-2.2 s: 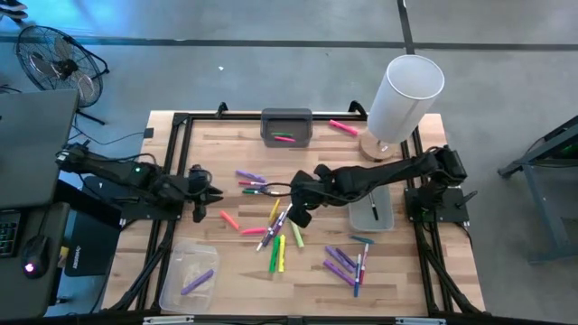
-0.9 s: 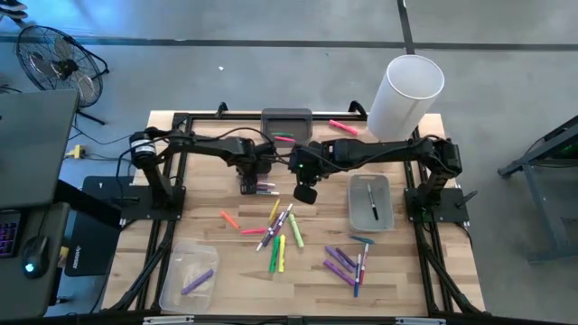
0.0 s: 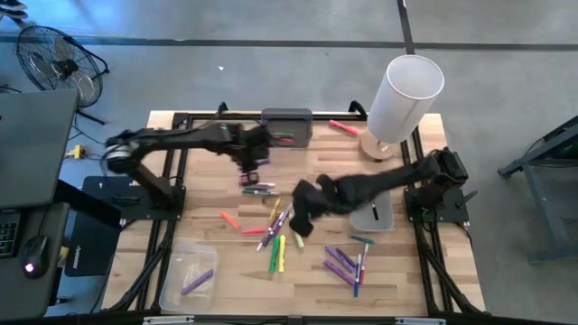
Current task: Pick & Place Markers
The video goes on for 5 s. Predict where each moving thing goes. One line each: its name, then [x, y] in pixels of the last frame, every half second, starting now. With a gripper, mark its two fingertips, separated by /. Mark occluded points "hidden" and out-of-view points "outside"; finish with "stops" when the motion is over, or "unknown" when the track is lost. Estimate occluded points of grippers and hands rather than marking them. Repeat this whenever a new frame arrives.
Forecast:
purple highlighter: [256, 161] hidden [198, 230] hidden hidden hidden hidden [191, 267] stops
robot's left gripper: [254, 164]/[254, 167] [216, 191]/[218, 194] [191, 246]/[193, 248] [186, 272]/[194, 276] [194, 258]/[200, 264] [214, 232]/[214, 233] [215, 212]/[215, 212] [214, 204]/[214, 204] [214, 204]/[214, 204] [217, 192]/[217, 192] [216, 192]/[216, 192]
robot's right gripper: [300, 207]/[300, 207] [313, 236]/[313, 236] [316, 249]/[316, 249] [312, 252]/[312, 252] [308, 250]/[308, 250] [302, 236]/[302, 236] [295, 225]/[295, 225] [304, 206]/[304, 206] [313, 173]/[313, 173] [332, 147]/[332, 147] [335, 130]/[335, 130]

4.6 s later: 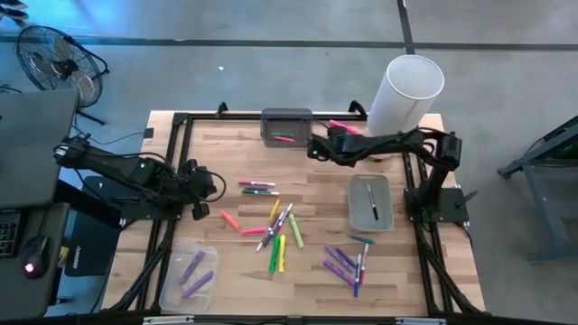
pink highlighter: [343, 127] hidden hidden hidden [331, 146] [324, 152] [312, 154] [314, 156] [319, 160] [324, 165] [324, 170]
robot's left gripper: [217, 191]/[217, 191] [216, 192]/[216, 192] [216, 191]/[216, 191] [216, 190]/[216, 190] [214, 190]/[214, 190] [214, 193]/[214, 193] [214, 194]/[214, 194] [213, 196]/[213, 196] [213, 196]/[213, 196] [217, 194]/[217, 194] [228, 187]/[231, 197]
robot's right gripper: [329, 145]/[329, 145] [336, 125]/[336, 125] [343, 125]/[343, 125] [340, 130]/[340, 130] [329, 145]/[329, 145] [318, 164]/[318, 164] [300, 160]/[300, 160] [312, 157]/[314, 155] [312, 159]/[320, 155] [321, 166]/[324, 165] [331, 177]/[334, 175]

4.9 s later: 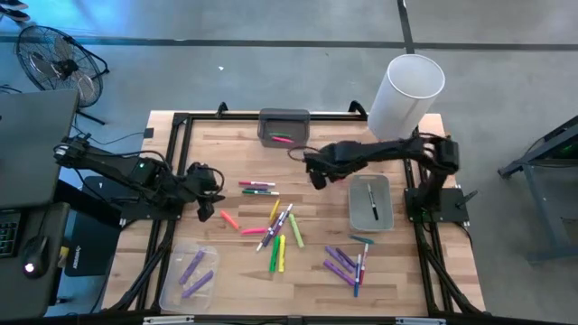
pink highlighter: [329, 169] [305, 177] [282, 185] [281, 188] [281, 190] [252, 210] [217, 234] [197, 270] [203, 265] stops
robot's left gripper: [223, 189]/[226, 197] [259, 185]/[260, 198] [284, 184]/[285, 198] [295, 184]/[297, 198] [295, 189]/[296, 192] [273, 185]/[274, 188] [223, 224]/[225, 226] [200, 261]/[203, 263] [198, 263]/[204, 267] [221, 228]/[221, 228] [223, 197]/[223, 197]
robot's right gripper: [335, 175]/[338, 174] [296, 183]/[298, 181] [285, 196]/[287, 192] [286, 199]/[287, 195] [286, 198]/[287, 192] [289, 195]/[294, 183] [295, 197]/[300, 185] [295, 197]/[300, 185] [294, 192]/[299, 181] [294, 192]/[299, 182] [281, 184]/[285, 179]

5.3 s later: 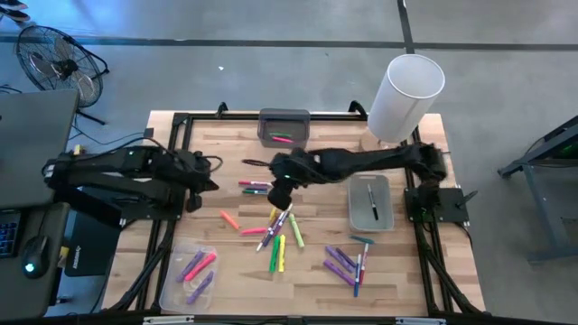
green and white marker: [261, 192] [261, 192] [261, 192] [259, 187] [257, 181] [256, 176] [320, 176] [357, 194] hidden hidden hidden
robot's left gripper: [218, 188]/[218, 188] [212, 175]/[212, 175] [215, 171]/[215, 171] [215, 171]/[215, 171] [215, 171]/[215, 171] [215, 171]/[215, 171] [218, 172]/[218, 172] [227, 167]/[227, 168] [231, 166]/[233, 174] [228, 190]/[227, 198] [227, 210]/[224, 218]
robot's right gripper: [273, 183]/[276, 177] [268, 193]/[270, 183] [271, 198]/[272, 190] [271, 197]/[271, 193] [268, 196]/[268, 195] [271, 182]/[271, 182] [322, 184]/[323, 184] [361, 211]/[362, 211] [368, 206]/[374, 204] [366, 202]/[373, 200] [365, 201]/[372, 199]

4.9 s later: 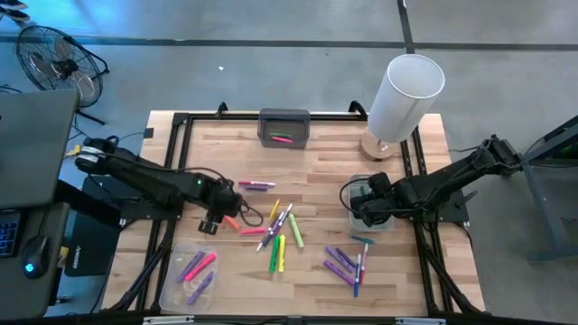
orange marker: [229, 220] [229, 220] hidden hidden hidden hidden hidden hidden [289, 123] stops
robot's left gripper: [227, 207]/[224, 216] [231, 215]/[228, 222] [235, 222]/[234, 223] [243, 213]/[242, 215] [275, 147]/[275, 148] [283, 118]/[283, 120] [287, 115]/[287, 122] [291, 135]/[293, 143] [291, 198]/[291, 198] [257, 217]/[257, 217] [238, 213]/[238, 213]
robot's right gripper: [366, 201]/[372, 199] [365, 201]/[371, 199] [363, 200]/[369, 197] [359, 200]/[364, 196] [356, 197]/[362, 193] [356, 189]/[362, 186] [357, 187]/[363, 184] [357, 192]/[363, 189] [357, 195]/[363, 192] [352, 200]/[353, 200] [341, 221]/[341, 221]

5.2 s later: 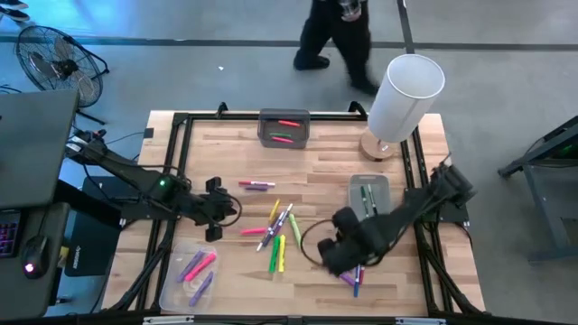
red and white marker: [363, 264] hidden hidden hidden hidden hidden hidden hidden hidden hidden [376, 196]
robot's left gripper: [237, 213]/[237, 213] [236, 216]/[236, 216] [235, 216]/[235, 216] [235, 216]/[235, 216] [236, 216]/[236, 216] [241, 208]/[241, 209] [255, 200]/[258, 211] [262, 208]/[264, 219] [248, 227]/[250, 238] [249, 223]/[251, 234] [251, 227]/[252, 229]
robot's right gripper: [348, 236]/[348, 236] [370, 265]/[374, 264] [363, 265]/[369, 264] [364, 265]/[367, 265] [376, 261]/[377, 261] [360, 227]/[361, 226] [372, 195]/[373, 195] [365, 199]/[369, 197] [365, 195]/[369, 191] stops

